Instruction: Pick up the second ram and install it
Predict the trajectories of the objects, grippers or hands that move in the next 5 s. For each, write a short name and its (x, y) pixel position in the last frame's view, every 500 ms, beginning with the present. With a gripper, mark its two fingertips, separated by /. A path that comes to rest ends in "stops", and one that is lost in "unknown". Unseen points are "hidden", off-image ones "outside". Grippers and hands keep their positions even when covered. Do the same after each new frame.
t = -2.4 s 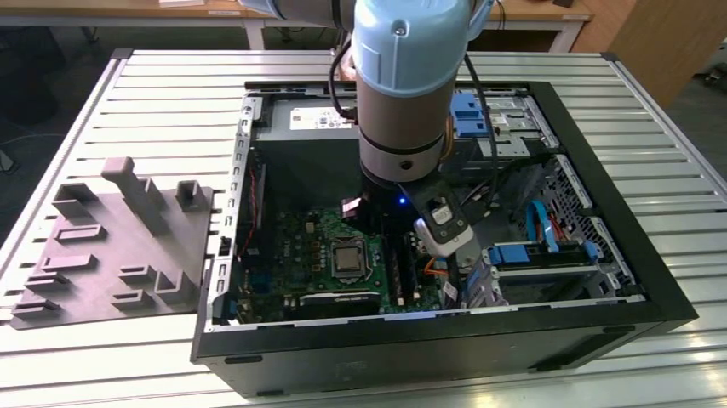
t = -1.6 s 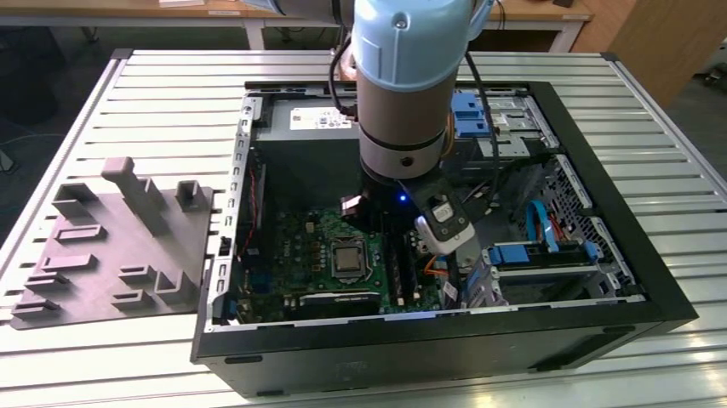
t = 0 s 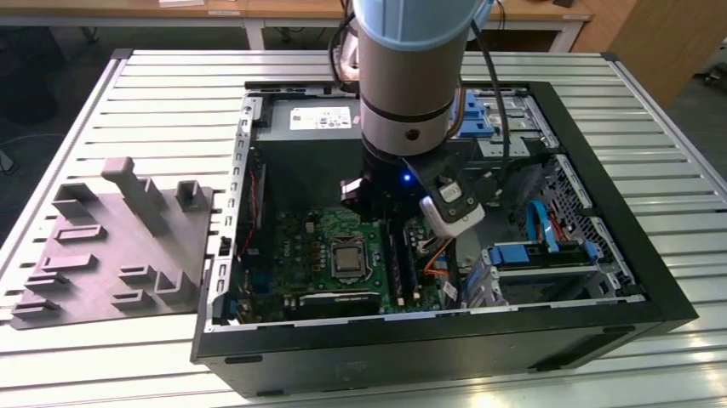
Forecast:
gripper: (402, 234)/(395, 235) (402, 233)/(395, 234) (402, 233)/(395, 234) (399, 233)/(399, 233) (399, 233)/(399, 233) (399, 233)/(399, 233) (399, 232)/(399, 232) (398, 228)/(398, 228) (397, 222)/(397, 222) stops

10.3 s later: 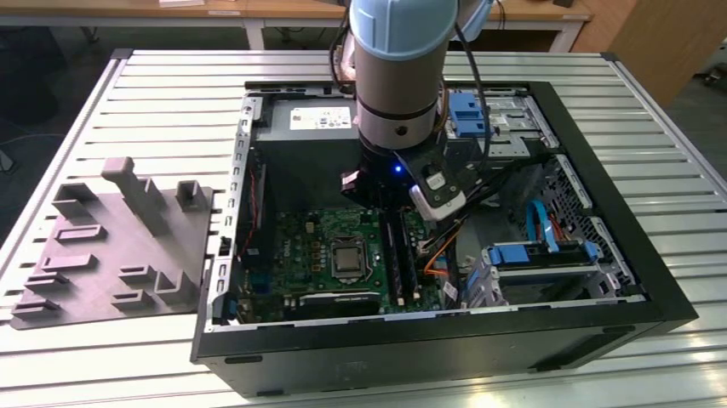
gripper: (393, 223)/(393, 223) (393, 223)/(393, 223) (393, 223)/(393, 223) (393, 223)/(393, 223) (394, 219)/(393, 219) (394, 215)/(394, 215) (394, 214)/(394, 214) (395, 218)/(395, 218) (396, 223)/(396, 223) (397, 229)/(397, 229) (398, 236)/(398, 236)

